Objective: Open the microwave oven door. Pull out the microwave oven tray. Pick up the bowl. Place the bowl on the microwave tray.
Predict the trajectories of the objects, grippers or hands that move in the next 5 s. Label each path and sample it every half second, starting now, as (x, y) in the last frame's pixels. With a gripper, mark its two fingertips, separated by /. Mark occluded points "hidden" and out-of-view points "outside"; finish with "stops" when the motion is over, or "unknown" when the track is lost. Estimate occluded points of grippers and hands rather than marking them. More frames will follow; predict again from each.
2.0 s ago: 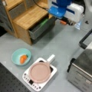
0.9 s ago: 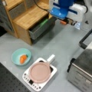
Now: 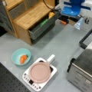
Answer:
black-framed glass oven door: (85, 44) (85, 44) (85, 44) (85, 44) (85, 44) (85, 44) (85, 44) (85, 44) (85, 44) (84, 44) (83, 46)
gripper: (71, 17)/(84, 21) (83, 17)/outside (90, 20)/outside outside (90, 31)/outside (90, 34)/outside outside outside (90, 39)/outside (90, 41)/outside (83, 39)/outside

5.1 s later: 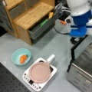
black-framed glass oven door: (82, 46) (82, 46) (79, 44) (78, 43) (76, 43) (74, 44) (74, 44) (73, 46) stops
gripper: (82, 39)/outside (81, 39)/outside (79, 38)/(90, 37) (75, 37)/(86, 36) (70, 40)/(81, 38) (65, 41)/(74, 38) (63, 40)/(72, 38) (58, 39)/(68, 37) (60, 38)/(69, 36) (71, 37)/(82, 33) (77, 41)/(89, 35)

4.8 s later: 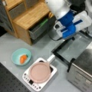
gripper: (75, 39)/(87, 34) (78, 43)/(90, 36) (80, 46)/(90, 38) (82, 48)/outside (83, 50)/outside (86, 51)/outside (90, 53)/outside (90, 54)/outside (90, 55)/outside (90, 54)/outside outside

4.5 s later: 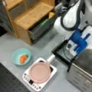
silver oven tray: hidden hidden hidden hidden (85, 51) (83, 50) (82, 49) (82, 48) (81, 48) stops
gripper: (90, 54)/outside outside outside (90, 51)/outside (88, 50)/(90, 48) (85, 48)/(87, 47) (83, 47)/(85, 45) (82, 47)/(84, 45) (81, 46)/(83, 45) (81, 46)/(82, 44) (79, 47)/(84, 43)

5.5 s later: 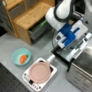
gripper: (76, 49)/(86, 41) (74, 47)/(84, 40) (73, 44)/(84, 38) (71, 40)/(83, 35) (71, 36)/(84, 32) (69, 29)/(82, 27) (65, 26)/(79, 26) (59, 26)/(71, 27) (51, 28)/(63, 30) (43, 32)/(55, 36) (34, 33)/(45, 37)

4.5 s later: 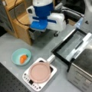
gripper: (43, 32)/(55, 36) (34, 33)/(45, 37) (24, 32)/(34, 37) (16, 32)/(25, 37) (8, 34)/(17, 40) (4, 37)/(13, 43) (3, 42)/(12, 48) (4, 45)/(13, 51) (6, 47)/(15, 53) (8, 48)/(17, 53) (11, 51)/(19, 56)

